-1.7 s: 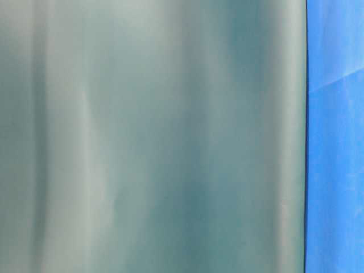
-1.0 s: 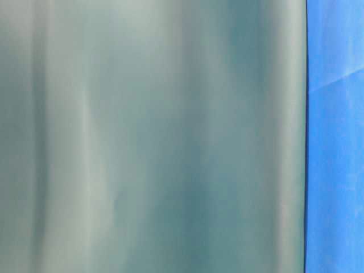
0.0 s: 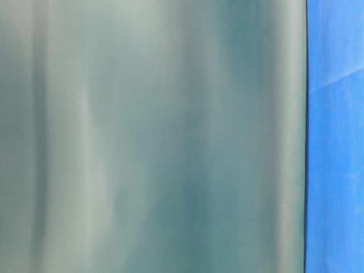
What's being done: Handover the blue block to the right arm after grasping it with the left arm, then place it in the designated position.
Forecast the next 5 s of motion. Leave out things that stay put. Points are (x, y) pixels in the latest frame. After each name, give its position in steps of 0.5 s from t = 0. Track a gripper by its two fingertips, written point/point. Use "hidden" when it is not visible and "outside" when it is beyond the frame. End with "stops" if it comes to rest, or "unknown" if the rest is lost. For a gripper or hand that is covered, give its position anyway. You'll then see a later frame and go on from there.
robot's left gripper: outside (105, 260)/outside (95, 144)/(62, 148) (103, 103)/(71, 95) (150, 106)/(129, 97) (205, 121)/(202, 117) (201, 118)/(197, 113) (201, 118)/(196, 113) (201, 118)/(197, 113) (201, 118)/(197, 113) (226, 117)/(231, 112)

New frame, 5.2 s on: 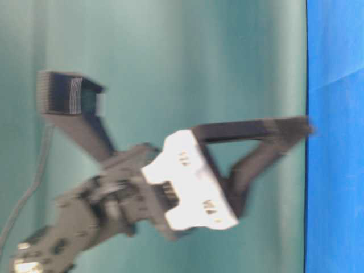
blue block: hidden hidden hidden hidden hidden hidden (269, 155) (231, 159) (194, 163) (194, 163) (173, 139)
robot's left gripper: (274, 123)/(293, 116) (353, 131)/outside outside outside outside outside (267, 146)/(274, 145) (199, 152)/(195, 153) (199, 152)/(195, 153) (200, 152)/(196, 153) (182, 132)/(175, 131)

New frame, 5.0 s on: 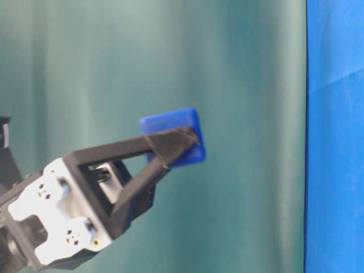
blue block: (173, 139) (109, 138) (100, 164) (98, 164) stops
robot's left gripper: (182, 132)/(175, 131) (114, 129)/(99, 134) (99, 152)/(81, 162) (98, 152)/(80, 162) (96, 152)/(77, 162) stops

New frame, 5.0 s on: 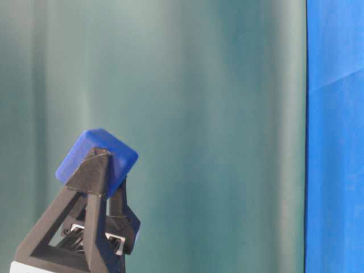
blue block: (96, 164) (96, 164) (96, 164) (97, 164) (98, 164) (98, 164) (100, 165) (101, 166) (105, 120) (87, 45) (83, 36)
robot's left gripper: (97, 152)/(78, 161) (96, 152)/(77, 161) (95, 152)/(76, 161) (96, 152)/(76, 161) (95, 152)/(76, 161) (98, 152)/(79, 160) (97, 151)/(78, 160) (104, 149)/(67, 164) (104, 149)/(67, 165) (100, 162)/(62, 181) (101, 163)/(64, 182)
robot's right gripper: outside outside (130, 38)/(39, 61) (120, 124)/(27, 144) (111, 151)/(18, 169) (102, 156)/(56, 167) (102, 156)/(57, 167) (103, 156)/(58, 167) (107, 114)/(62, 126) (94, 41)/(53, 55) (90, 31)/(52, 47)

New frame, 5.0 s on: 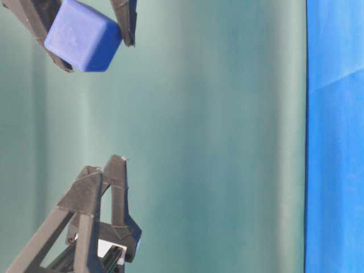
blue block: (83, 36) (86, 38) (97, 35) (103, 30) (104, 29) (106, 29) (118, 23) (149, 7) (164, 0) (183, 2) hidden
robot's right gripper: (90, 31)/(52, 47) (74, 27)/(67, 49) (83, 25)/(99, 41) (84, 20)/(99, 36) (85, 19)/(100, 35) (87, 19)/(102, 35) (88, 19)/(103, 35) outside/(137, 13) outside outside (245, 42)/(240, 54)

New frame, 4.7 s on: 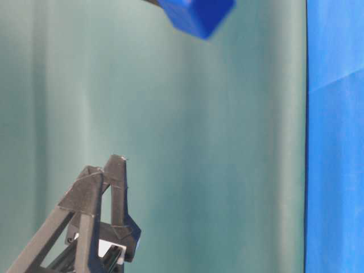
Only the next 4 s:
robot's right gripper: outside/(185, 15) (274, 76)/(266, 83) (356, 141)/(340, 142) outside outside outside outside (330, 145)/(306, 143) (173, 82)/(181, 87)

